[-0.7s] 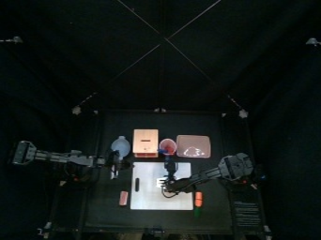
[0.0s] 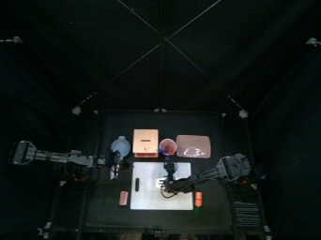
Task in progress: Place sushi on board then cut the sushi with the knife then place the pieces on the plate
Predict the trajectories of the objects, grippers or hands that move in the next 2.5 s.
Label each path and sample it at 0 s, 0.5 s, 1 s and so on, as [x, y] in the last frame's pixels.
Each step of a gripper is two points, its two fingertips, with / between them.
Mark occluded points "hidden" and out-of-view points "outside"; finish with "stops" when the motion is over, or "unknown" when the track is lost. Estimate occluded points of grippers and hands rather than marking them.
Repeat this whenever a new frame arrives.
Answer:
right gripper: [162, 183]/[173, 183] [161, 184]/[173, 181] [160, 180]/[169, 173] [157, 169]/[162, 159] [158, 166]/[162, 156] [160, 164]/[161, 154]

